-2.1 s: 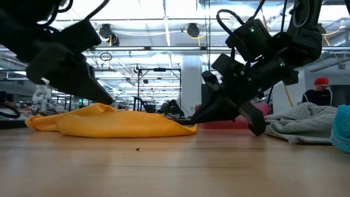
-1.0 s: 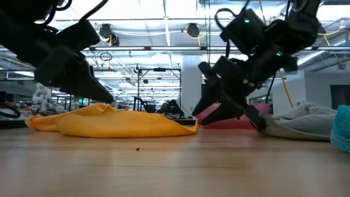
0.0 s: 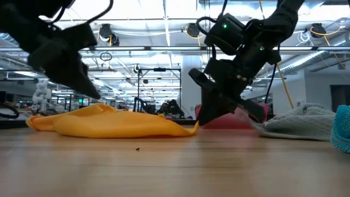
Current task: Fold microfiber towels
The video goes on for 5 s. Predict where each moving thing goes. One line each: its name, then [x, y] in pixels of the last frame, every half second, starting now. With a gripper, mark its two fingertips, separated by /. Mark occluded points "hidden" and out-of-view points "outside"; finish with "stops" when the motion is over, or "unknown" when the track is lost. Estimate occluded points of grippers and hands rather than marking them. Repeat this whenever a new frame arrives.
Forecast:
orange microfiber towel: [111, 123] [111, 123] [111, 124] [126, 89] [131, 74] [130, 68] [122, 85] [132, 98] [118, 69] [120, 94] [136, 113]
robot's left gripper: [100, 98]/[98, 98] [111, 108]/[107, 109] [109, 113]/[109, 113] [120, 38]/[120, 39] outside outside [66, 31]/[65, 31] [98, 54]/[98, 54] outside [70, 40]/[70, 40] [93, 81]/[93, 81]
robot's right gripper: [198, 125]/[198, 124] [198, 124]/[198, 124] [198, 124]/[198, 124] [183, 59]/[183, 59] [182, 7]/[182, 7] [201, 10]/[201, 10] [220, 50]/[220, 50] [206, 49]/[206, 49] outside [212, 46]/[212, 46] [212, 80]/[212, 80]

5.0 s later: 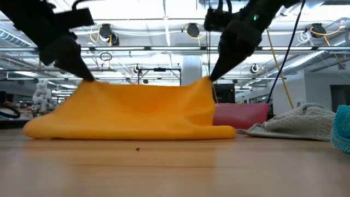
orange microfiber towel: [136, 113] [135, 122] [133, 127] [126, 130] [101, 129] [90, 129] [90, 129] [90, 129] [94, 128] [111, 120] [122, 114]
robot's left gripper: [93, 81]/[93, 81] [94, 104]/[94, 105] [96, 102]/[99, 104] [114, 88]/[116, 87] [74, 129]/[74, 133] [82, 88]/[82, 89] [138, 46]/[137, 41] [168, 94]/[173, 97] [169, 129]/[175, 140] [171, 128]/[171, 128] [172, 68]/[172, 68]
robot's right gripper: [212, 80]/[212, 80] [205, 88]/[205, 88] [199, 84]/[200, 84] [188, 73]/[188, 75] [187, 131]/[187, 131] [194, 60]/[194, 60] [222, 70]/[221, 70] [237, 90]/[236, 90] [245, 86]/[244, 86] [242, 80]/[240, 80] [214, 94]/[208, 91]

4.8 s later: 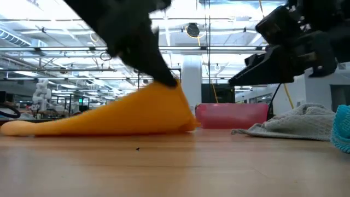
orange microfiber towel: [121, 115] [124, 112] [126, 109] [132, 98] [137, 85] [143, 73] [151, 68] [157, 76] [157, 98] [158, 115] [162, 127]
robot's left gripper: [175, 84]/[175, 84] [165, 69]/[165, 69] [163, 67]/[164, 67] [157, 72]/[157, 72] [148, 37]/[148, 37] [134, 17]/[134, 17] [122, 10]/[122, 10] [104, 7]/[103, 6] [103, 49]/[103, 48] [116, 86]/[116, 85] [124, 108]/[126, 108]
robot's right gripper: [234, 84]/[229, 84] [201, 124]/[192, 113] [193, 129]/[188, 120] [194, 129]/[194, 128] [191, 65]/[191, 65] [179, 17]/[179, 17] [182, 11]/[182, 11] [206, 22]/[206, 22] [214, 64]/[214, 64] [198, 102]/[198, 102] [195, 113]/[196, 113]

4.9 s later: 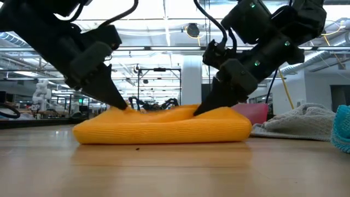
orange microfiber towel: [162, 127] [162, 131] [163, 132] [164, 134] [164, 134] [164, 134] [165, 131] [184, 94] [206, 59] [213, 67] [217, 85]
robot's left gripper: [124, 107]/[125, 107] [128, 94]/[132, 92] [125, 127]/[128, 129] [122, 123]/[124, 125] [127, 72]/[124, 68] [123, 118]/[111, 127] [119, 141]/[117, 145] [163, 64]/[163, 65] [184, 36]/[184, 36] [202, 55]/[202, 55] [202, 75]/[203, 75]
robot's right gripper: [195, 116]/[195, 116] [192, 92]/[192, 94] [167, 104]/[167, 105] [167, 117]/[167, 117] [215, 98]/[208, 98] [227, 122]/[211, 117] [209, 143]/[207, 140] [208, 73]/[208, 73] [221, 35]/[221, 35] [225, 52]/[225, 52] [227, 70]/[227, 70]

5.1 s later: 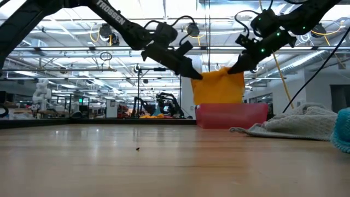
orange microfiber towel: [218, 88] [222, 93] [226, 95] [229, 97] [232, 100] [233, 103] [233, 105] [233, 107] stops
robot's left gripper: [203, 77]/[203, 77] [203, 87]/[204, 87] [205, 91]/[205, 91] [205, 88]/[206, 86] [181, 72]/[183, 67] [167, 69]/[169, 67] [168, 67]/[169, 65] [170, 63]/[172, 60] [171, 62]/[172, 59] [171, 61]/[172, 59] [173, 58]/[174, 55]
robot's right gripper: [228, 73]/[228, 72] [234, 84]/[234, 84] [241, 91]/[241, 92] [246, 94]/[247, 95] [233, 74]/[233, 79] [215, 97]/[215, 97] [216, 120]/[216, 120] [208, 96]/[208, 96] [207, 117]/[207, 117] [217, 100]/[217, 100] [230, 115]/[230, 115]

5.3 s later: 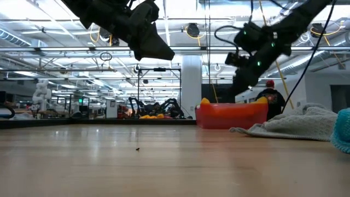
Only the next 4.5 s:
grey microfiber towel: [298, 124] [298, 124] [298, 124] [298, 124] [298, 124] [298, 124] [298, 124] [298, 124] [289, 125] [276, 126]
robot's left gripper: [173, 58]/[174, 55] [173, 58]/[174, 55] [173, 56]/[174, 53] [173, 56]/[174, 53] [175, 54]/[175, 51] [178, 47]/[179, 44] [205, 80]/[211, 74] [244, 129]/[260, 127] [235, 141]/[237, 142] [163, 99]/[163, 99]
robot's right gripper: [225, 99]/[225, 99] [248, 97]/[248, 97] [250, 117]/[250, 117] [251, 97]/[251, 97] [259, 115]/[259, 115] [248, 86]/[248, 86] [257, 74]/[257, 74] [268, 97]/[268, 97] [265, 100]/[265, 100] [251, 79]/[251, 79]

